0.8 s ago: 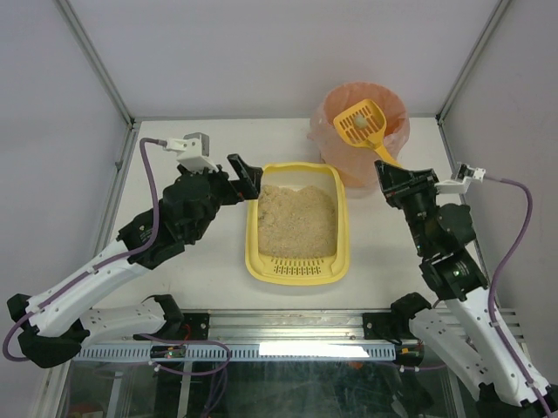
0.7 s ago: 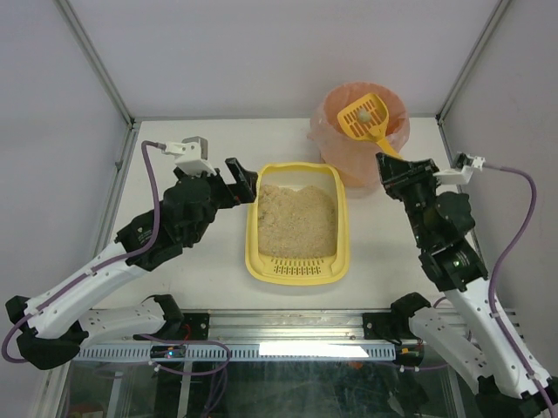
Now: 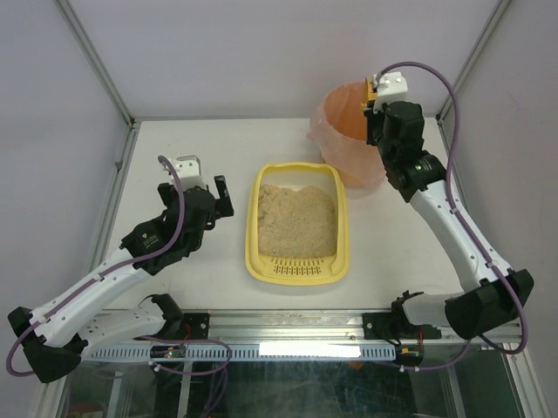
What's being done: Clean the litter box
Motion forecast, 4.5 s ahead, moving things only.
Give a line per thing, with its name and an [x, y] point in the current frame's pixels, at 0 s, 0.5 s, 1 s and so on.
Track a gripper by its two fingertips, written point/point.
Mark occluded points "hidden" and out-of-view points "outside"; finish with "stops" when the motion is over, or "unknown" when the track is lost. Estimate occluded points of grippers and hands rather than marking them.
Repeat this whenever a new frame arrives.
yellow slotted litter scoop: [370, 97] [363, 96] [353, 106] [308, 187] [304, 226] [309, 238] [313, 239] [311, 243] stops
robot's left gripper: [189, 197]/[225, 192] [193, 205]/[228, 203] [189, 204]/[224, 202] [185, 206]/[220, 203] [187, 207]/[222, 204] [185, 213]/[219, 210] [185, 213]/[219, 210] [184, 213]/[218, 210] [176, 212]/[210, 207] [174, 212]/[208, 206]
robot's right gripper: [374, 118]/[378, 117] [369, 119]/[372, 117] [366, 133]/[370, 132] [322, 212]/[325, 212] [318, 245]/[322, 245] [327, 247]/[334, 247] [347, 243]/[357, 243] [356, 227]/[377, 224] [370, 199]/[400, 205] [386, 202]/[416, 207]

